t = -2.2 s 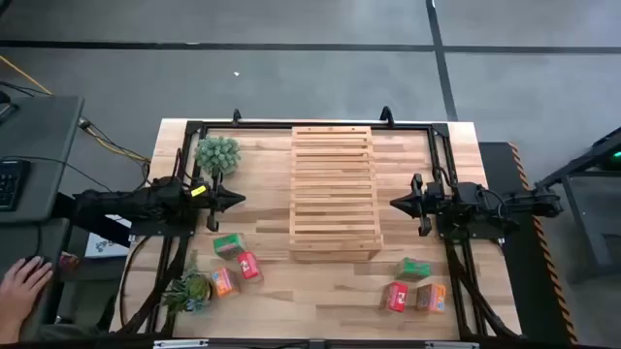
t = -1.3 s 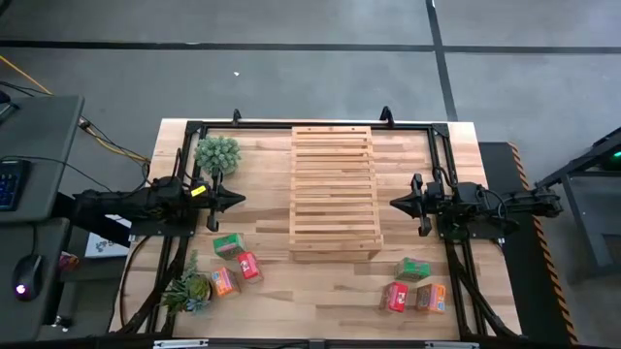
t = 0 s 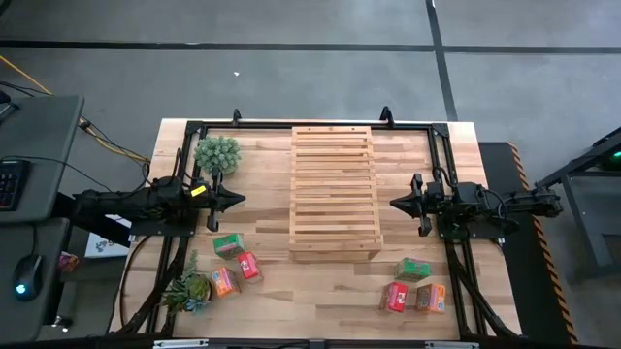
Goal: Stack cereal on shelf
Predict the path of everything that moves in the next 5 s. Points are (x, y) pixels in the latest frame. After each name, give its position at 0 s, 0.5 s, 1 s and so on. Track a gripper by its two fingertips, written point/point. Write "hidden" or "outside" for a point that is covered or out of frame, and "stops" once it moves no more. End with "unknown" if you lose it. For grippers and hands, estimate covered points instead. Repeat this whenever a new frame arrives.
robot's right gripper: (390, 203)/(390, 203) (390, 203)/(390, 203) (390, 203)/(390, 203) (390, 202)/(390, 202) (414, 179)/(414, 177) (399, 203)/(396, 187) (412, 237)/(419, 225) (420, 260)/(427, 244) (415, 276)/(420, 259) (413, 273)/(415, 256) (418, 270)/(421, 253)

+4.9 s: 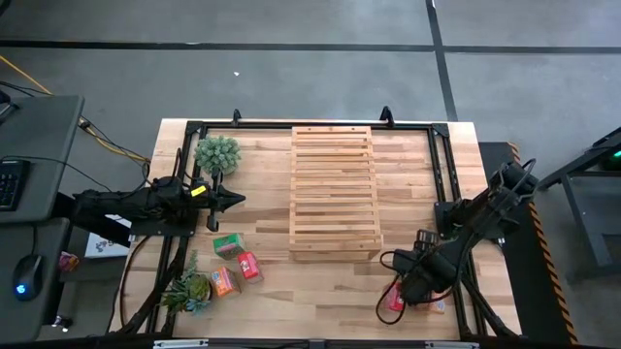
green cereal box: hidden hidden hidden (372, 205) (368, 158) (368, 142) (364, 139) stops
robot's right gripper: (417, 272)/(420, 255) (418, 269)/(421, 254) (425, 262)/(425, 255) (389, 230)/(389, 221) (373, 144)/(379, 140) (366, 137)/(372, 134) (361, 140)/(367, 137) (359, 140)/(369, 135) (356, 138)/(369, 131) (354, 132)/(366, 125) (358, 122)/(370, 113)

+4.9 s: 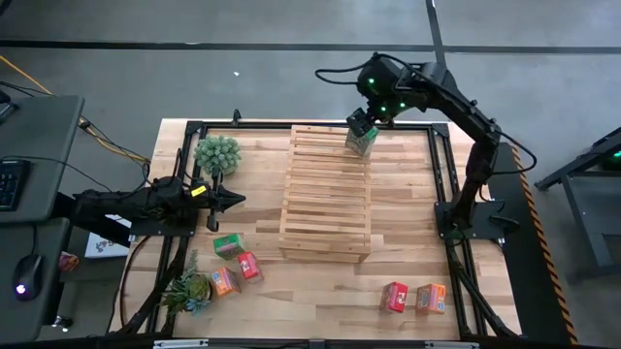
robot's right gripper: (356, 123)/(368, 115) (372, 113)/(385, 103) (395, 127)/(408, 117) (395, 140)/(407, 132) (383, 139)/(386, 137) (374, 141)/(374, 141) (369, 148)/(369, 148) (368, 154)/(368, 154) (390, 173)/(390, 173) (376, 187)/(376, 187) (375, 188)/(375, 188)

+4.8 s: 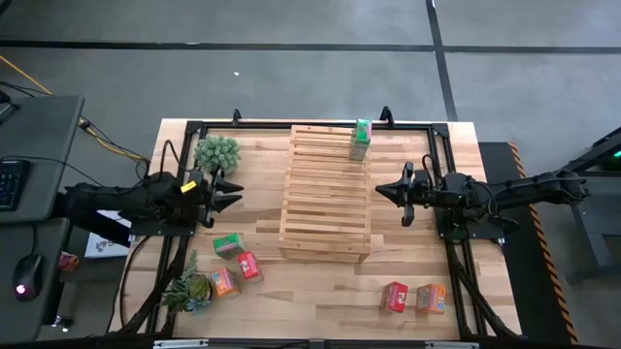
green cereal box: (229, 246) (229, 246) (229, 246) (229, 246) (229, 246) hidden hidden hidden hidden (234, 207) (275, 174)
robot's left gripper: (244, 190)/(243, 197) (255, 207)/(245, 228) (233, 224)/(237, 243) (225, 228)/(230, 247) (227, 227)/(230, 246) (226, 233)/(229, 251) (228, 231)/(231, 249) (224, 232)/(228, 250) (225, 235)/(227, 249) (220, 227)/(221, 235) (264, 161)/(266, 170)

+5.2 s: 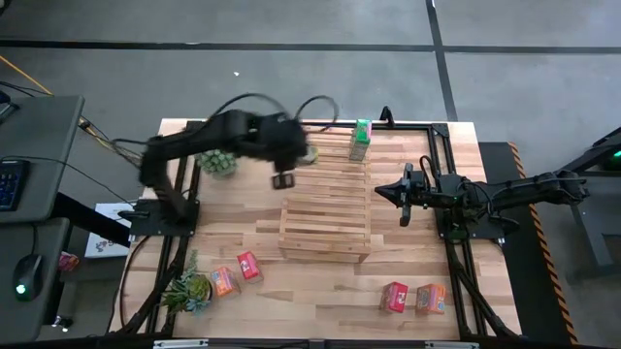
green cereal box: (303, 151) (319, 150) (333, 148) (334, 147) (334, 147) (334, 147) (334, 147) (334, 147) (335, 146) (340, 146) (343, 144)
robot's left gripper: (294, 149)/(295, 158) (323, 147)/(322, 156) (325, 145)/(324, 157) (325, 140)/(324, 156) (315, 138)/(316, 153) (326, 181)/(326, 182) (324, 161)/(324, 161) (322, 151)/(322, 151) (324, 154)/(325, 154) (334, 154)/(334, 154) (332, 142)/(332, 142)

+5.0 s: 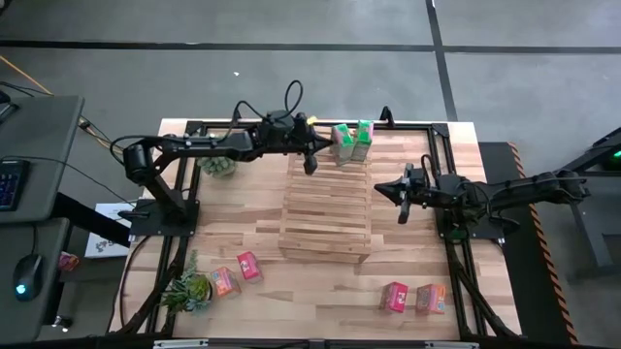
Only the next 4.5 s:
robot's left gripper: (332, 142)/(332, 142) (333, 136)/(333, 136) (317, 118)/(317, 118) (307, 123)/(307, 123) (310, 126)/(310, 126) (315, 130)/(315, 130) (328, 128)/(328, 128) (332, 126)/(332, 126) (325, 127)/(325, 127) (330, 134)/(330, 134)
robot's right gripper: (374, 186)/(374, 186) (365, 181)/(365, 181) (340, 171)/(340, 171) (342, 160)/(342, 160) (344, 150)/(344, 150) (353, 175)/(353, 175) (384, 147)/(384, 147) (388, 139)/(388, 139) stops

